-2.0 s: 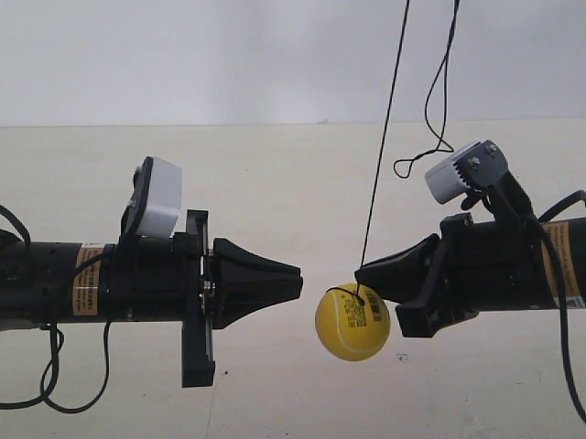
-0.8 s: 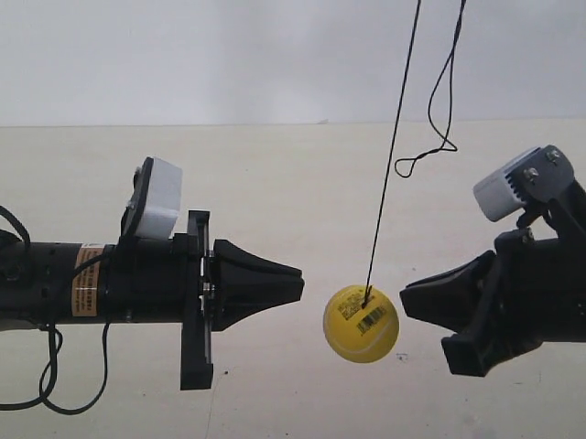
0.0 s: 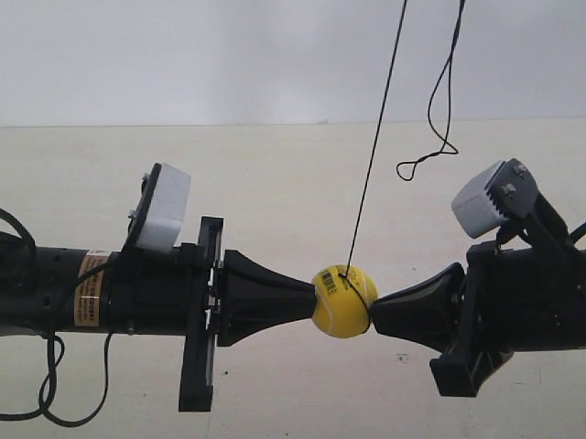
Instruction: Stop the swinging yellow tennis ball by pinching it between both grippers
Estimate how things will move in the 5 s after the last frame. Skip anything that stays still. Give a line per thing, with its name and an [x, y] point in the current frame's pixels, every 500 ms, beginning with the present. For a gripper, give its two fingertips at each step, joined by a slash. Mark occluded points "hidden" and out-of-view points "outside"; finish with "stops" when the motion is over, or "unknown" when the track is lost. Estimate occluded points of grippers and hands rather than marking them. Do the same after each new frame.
yellow tennis ball: [344, 301] [349, 299] [357, 281] [354, 284] [353, 285] [353, 285] [353, 285] [353, 285] [359, 298] [396, 371] [424, 396]
robot's left gripper: [321, 300]/[322, 305] [324, 303]/[325, 308] [321, 301]/[322, 306] [324, 296]/[326, 300] [324, 296]/[326, 300] [324, 296]/[326, 300] [324, 296]/[326, 300] [324, 296]/[326, 300] [323, 281]/[324, 286] [288, 224]/[290, 228] [206, 208]/[209, 213]
robot's right gripper: [369, 316]/[369, 316] [368, 313]/[368, 313] [396, 297]/[396, 297] [386, 295]/[386, 295] [386, 296]/[386, 296] [385, 295]/[385, 295] [385, 295]/[385, 295] [385, 295]/[385, 295] [387, 280]/[387, 280] [471, 227]/[471, 227] [583, 205]/[583, 205]

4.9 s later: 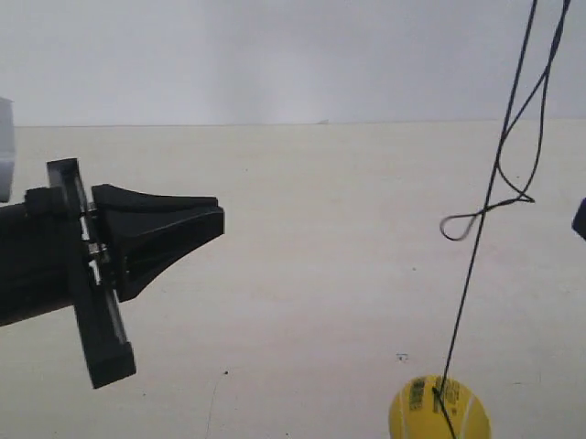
yellow tennis ball: [439, 424] [360, 284] [407, 307] [454, 329] [402, 309] [378, 354] [375, 393] [384, 395] [389, 389] [393, 376] [396, 379]
robot's left gripper: [221, 206]/[224, 211] [196, 256]/[199, 261] [272, 316]/[274, 321] [385, 381]/[386, 388] [378, 338]/[380, 343] [361, 307]/[364, 311] [372, 335]/[374, 340] [375, 347]/[377, 352] [360, 367]/[361, 373] [364, 356]/[366, 361] [363, 357]/[365, 363]
robot's right gripper: [571, 200]/[571, 200] [522, 302]/[522, 302] [459, 345]/[459, 345] [417, 371]/[417, 371] [444, 348]/[444, 348] [451, 336]/[451, 336] [433, 372]/[433, 372] [429, 383]/[429, 383] [429, 383]/[429, 383] [432, 386]/[432, 386] [433, 385]/[433, 385]

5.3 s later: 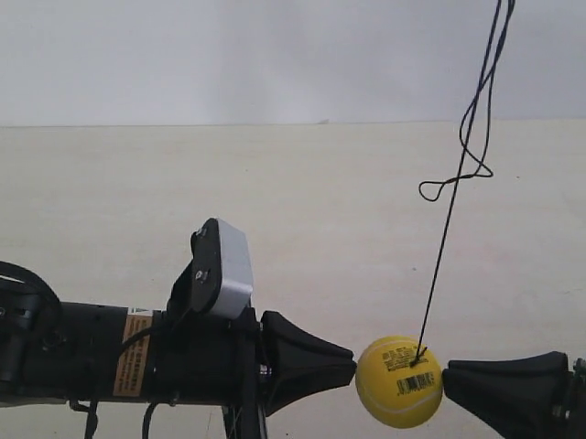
yellow tennis ball: [399, 381] [389, 355] [399, 376] [397, 371] [399, 380] [391, 365] [409, 355] [404, 387] [403, 352] [416, 372] [408, 378]
robot's left gripper: [360, 366]/[362, 372] [289, 315]/[291, 320] [195, 243]/[198, 249] outside outside outside outside outside outside outside outside
robot's right gripper: [442, 379]/[442, 379] [454, 368]/[454, 368] [485, 306]/[485, 306] [584, 292]/[584, 292] [577, 316]/[577, 316] [574, 328]/[574, 328] [574, 328]/[574, 328] [574, 328]/[574, 328] [574, 328]/[574, 328] [574, 328]/[574, 328] [573, 335]/[573, 335]

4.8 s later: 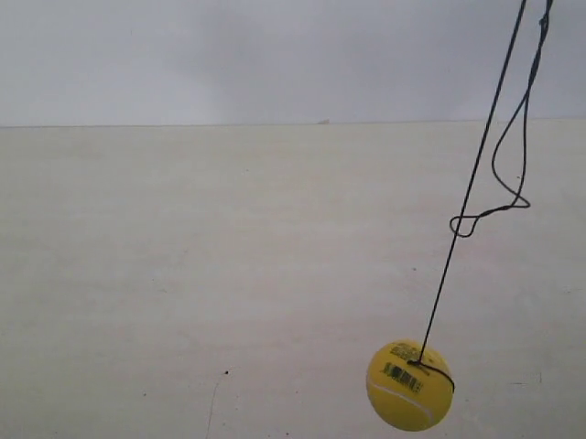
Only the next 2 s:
yellow tennis ball: [409, 385] [407, 369] [414, 385] [411, 378] [409, 373]
robot's right gripper: [574, 328]/[574, 328] outside outside outside outside

